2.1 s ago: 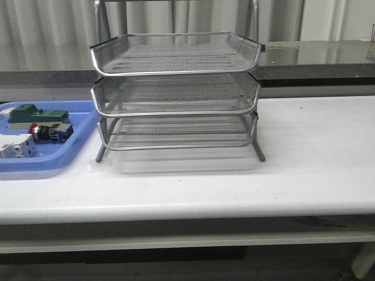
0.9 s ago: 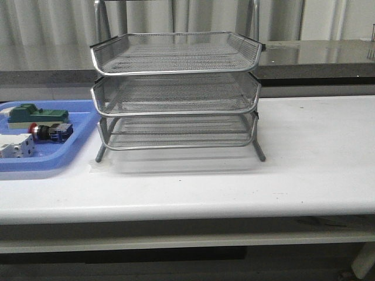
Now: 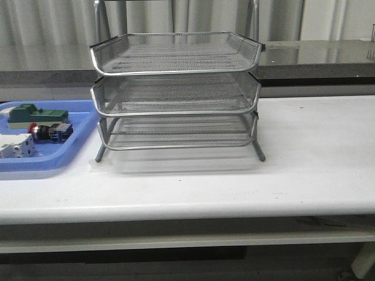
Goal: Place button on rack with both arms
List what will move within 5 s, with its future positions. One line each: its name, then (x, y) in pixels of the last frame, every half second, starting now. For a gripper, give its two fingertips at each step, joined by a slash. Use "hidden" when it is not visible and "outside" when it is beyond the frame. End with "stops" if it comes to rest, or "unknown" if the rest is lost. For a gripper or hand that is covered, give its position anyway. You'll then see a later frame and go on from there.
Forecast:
silver wire mesh tray: (176, 95) (176, 95) (176, 95) (176, 95) (176, 95) (175, 98) (174, 113) (174, 121) stops
robot's right gripper: outside (346, 73)/(359, 86) (277, 85)/(296, 104) (241, 97)/(257, 113) (236, 101)/(244, 109) (239, 110)/(246, 117) (259, 138)/(269, 146) (265, 150)/(277, 159) (270, 145)/(306, 163) (340, 122)/outside outside

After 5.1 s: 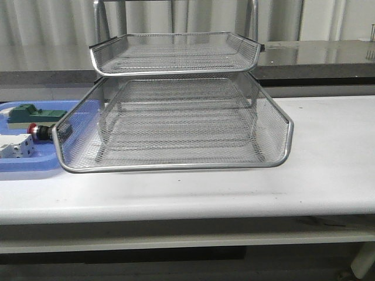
robot's left gripper: outside outside outside outside outside outside outside outside outside (0, 49)/(19, 66) (36, 100)/(47, 118)

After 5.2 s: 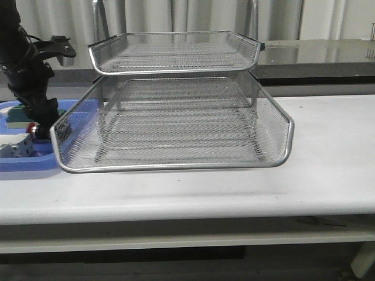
red push-button switch: (50, 132) (49, 131) (49, 129) (44, 123) (22, 61) (32, 10) (134, 11) (181, 82) (185, 108) (184, 119) (183, 124)
robot's left gripper: (46, 108)/(56, 126) (53, 122)/(63, 140) (55, 127)/(62, 140) (53, 121)/(58, 129) (31, 56)/(36, 64) outside outside (215, 85)/(219, 93) (207, 114)/(211, 124) (205, 111)/(213, 128) (178, 26)/(194, 38)

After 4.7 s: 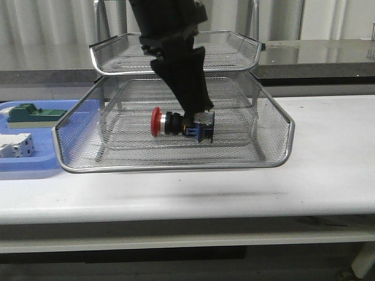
robot's left gripper: (204, 97)/(215, 112) outside outside outside outside stops
robot's right gripper: outside outside outside outside outside outside outside outside outside (310, 187)/(310, 187) (220, 211)/(220, 211)

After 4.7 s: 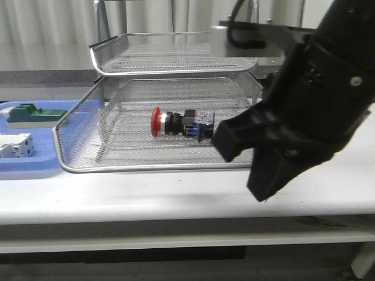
red push-button switch: (183, 124) (183, 113) (183, 102) (182, 89) stops
silver wire mesh tray: (174, 123) (175, 114) (175, 105) (176, 93) stops
robot's right gripper: (259, 193)/(259, 193) (213, 207)/(213, 206) (215, 165)/(215, 165) (222, 129)/(222, 129) (236, 126)/(236, 126) (334, 65)/(334, 65) outside outside outside outside outside

